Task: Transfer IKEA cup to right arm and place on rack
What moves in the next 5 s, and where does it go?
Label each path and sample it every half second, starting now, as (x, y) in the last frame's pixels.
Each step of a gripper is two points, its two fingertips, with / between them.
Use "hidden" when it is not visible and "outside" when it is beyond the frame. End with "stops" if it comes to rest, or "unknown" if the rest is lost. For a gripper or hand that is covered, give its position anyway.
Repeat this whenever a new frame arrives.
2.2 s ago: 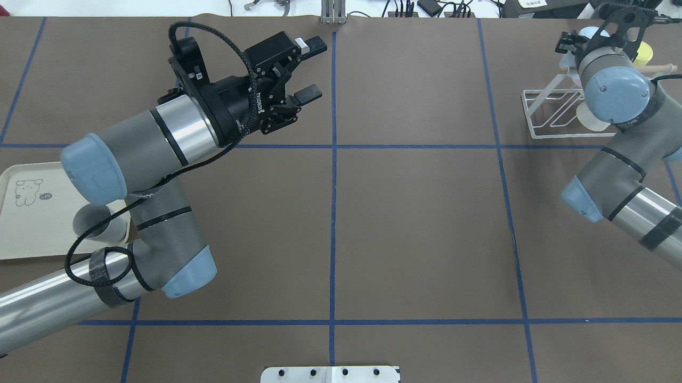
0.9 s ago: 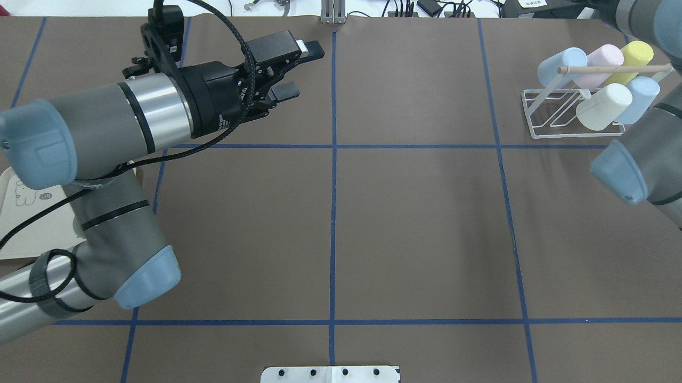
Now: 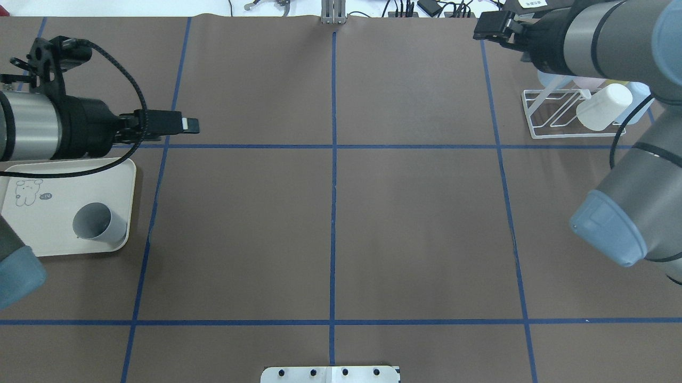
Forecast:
grey cup: (100, 222) (100, 222) (100, 222) (100, 222) (100, 222) (100, 222) (100, 222) (100, 220) (100, 216) (79, 170) (92, 102)
robot's left gripper: (163, 134)/(198, 127) (89, 171)/(125, 181) (62, 192)/(94, 212) (71, 192)/(102, 210) (73, 194)/(102, 211) (71, 197)/(98, 213) (74, 201)/(95, 213) (80, 204)/(93, 212) (86, 207)/(87, 207) (63, 168)/(63, 168) (68, 99)/(68, 99)
robot's right gripper: (480, 34)/(525, 54) (434, 50)/(473, 74) (429, 52)/(466, 76) (430, 53)/(466, 77) (430, 52)/(466, 77) (430, 52)/(466, 76) (429, 52)/(466, 76) (429, 52)/(466, 76) (428, 50)/(465, 75) (425, 47)/(461, 73) (420, 42)/(454, 71)

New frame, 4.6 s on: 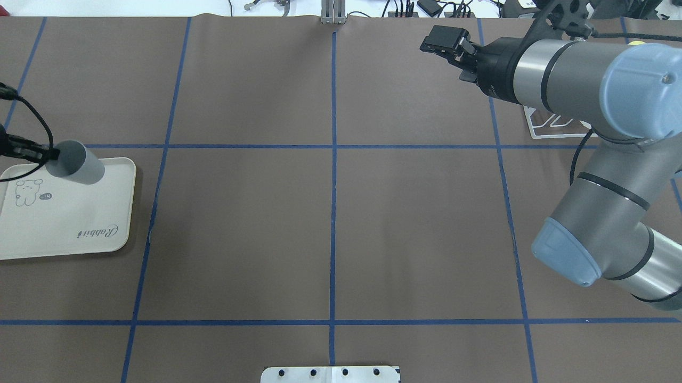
grey cup: (76, 163) (95, 94) (117, 54) (138, 13) (186, 1) (248, 4) (278, 16) (297, 32) (307, 45) (316, 55) (327, 65)
robot's left gripper: (59, 157)/(60, 157) (72, 89)/(73, 89) (101, 41)/(102, 41) (118, 17)/(119, 16) (161, 9)/(161, 8) (243, 24)/(243, 23) (280, 43)/(280, 43) (296, 62)/(295, 61) (302, 70)/(302, 69) (314, 83)/(313, 82) (329, 91)/(328, 90)
robot's right gripper: (425, 46)/(461, 73) (418, 42)/(452, 71) (384, 43)/(417, 76) (355, 45)/(379, 81) (344, 49)/(360, 89) (334, 42)/(348, 84) (321, 39)/(337, 82) (322, 36)/(338, 78) (327, 33)/(342, 75) stops

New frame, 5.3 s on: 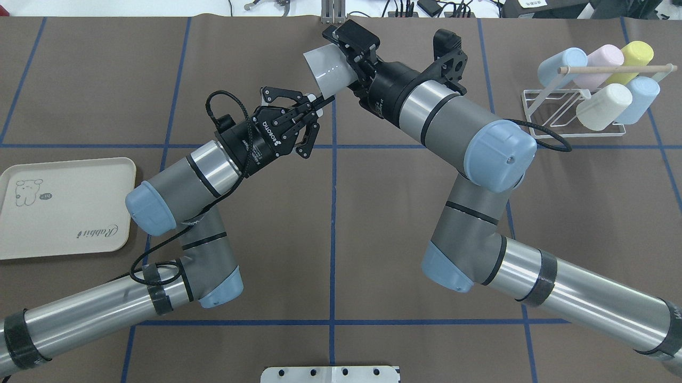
grey cup: (331, 69) (332, 68) (340, 54) (349, 40) (424, 40) (522, 45) (610, 51) (606, 75) (599, 81) (590, 84) (584, 86)
robot's left gripper: (332, 94)/(331, 93) (333, 95)/(332, 94) (337, 97)/(331, 86) (339, 119)/(316, 73) (333, 114)/(316, 69) (305, 98)/(301, 59) (252, 104)/(260, 77) (232, 107)/(244, 84) stops
robot's right gripper: (328, 33)/(343, 75) (329, 32)/(342, 69) (333, 30)/(344, 60) (344, 10)/(353, 42) outside/(430, 3) outside/(552, 6) (605, 19)/(636, 30) (601, 48)/(634, 55) (593, 57)/(626, 62) (583, 59)/(615, 63) (577, 63)/(609, 67)

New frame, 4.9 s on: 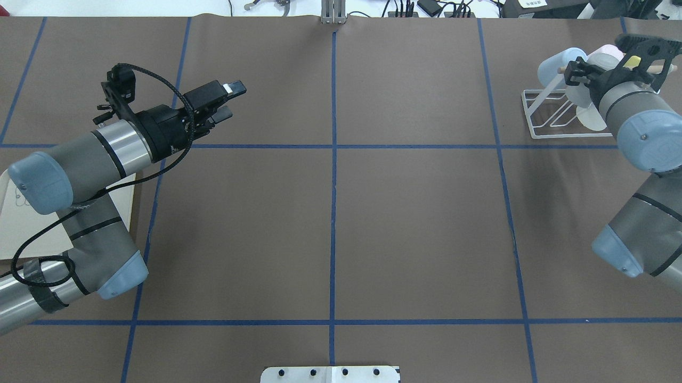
grey cup: (584, 85) (583, 89) (574, 101) (569, 109) stops
robot's left gripper: (231, 110)/(243, 87) (231, 109)/(243, 87) (232, 109)/(243, 87) (232, 109)/(244, 87) (222, 96)/(240, 77) (160, 70)/(190, 65) (59, 40)/(95, 54) outside/(5, 56) outside outside outside
robot's right gripper: (578, 62)/(611, 66) (575, 66)/(608, 69) (577, 68)/(610, 72) (571, 69)/(617, 73) (567, 68)/(613, 71) (602, 73)/(653, 72) outside outside outside outside outside

